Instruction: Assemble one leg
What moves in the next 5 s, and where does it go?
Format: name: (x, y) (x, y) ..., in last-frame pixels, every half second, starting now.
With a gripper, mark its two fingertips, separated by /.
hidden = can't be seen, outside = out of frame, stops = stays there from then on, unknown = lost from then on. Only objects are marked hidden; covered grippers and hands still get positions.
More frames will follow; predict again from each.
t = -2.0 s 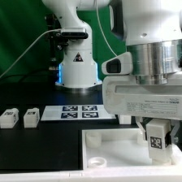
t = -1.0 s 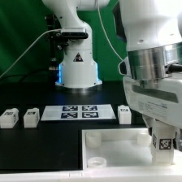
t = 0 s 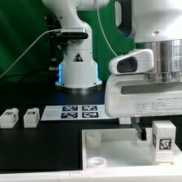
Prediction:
gripper: (147, 140)/outside (155, 140)/(174, 140) (161, 139)/(175, 143) (170, 141)/(176, 147) (158, 139)/(178, 151) (144, 139)/(180, 144) (150, 139)/outside (159, 139)/(177, 141) (161, 139)/(174, 144) (166, 140)/(170, 146) (157, 138)/(179, 149)

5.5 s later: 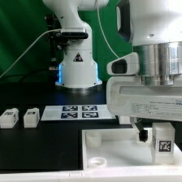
white table leg with tags: (163, 144) (163, 144) (163, 144) (163, 144) (163, 144) (163, 144) (163, 144) (163, 144) (161, 144) (154, 144) (148, 143)
white square tabletop: (127, 151) (127, 151) (127, 151) (127, 151) (127, 151) (127, 151) (127, 151) (126, 151) (125, 150) (120, 149) (117, 148)
gripper: (148, 141)/outside (148, 143)/outside (156, 143)/(176, 143) (153, 142)/(168, 146) (157, 139)/(162, 145) (158, 137)/(162, 147) (152, 136)/(178, 147) (143, 139)/(180, 144) (150, 143)/(174, 144) (147, 143)/(164, 145) (141, 142)/(158, 145)

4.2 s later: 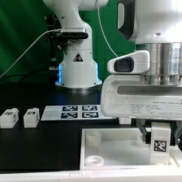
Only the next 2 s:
white table leg with tags: (160, 144) (150, 143) (148, 143) stops
white square tabletop: (124, 150) (118, 148) stops
gripper: (152, 143)/(170, 144) (142, 142)/(158, 145) (139, 141)/(161, 145) (138, 119)/(177, 123) (138, 119)/(177, 124)

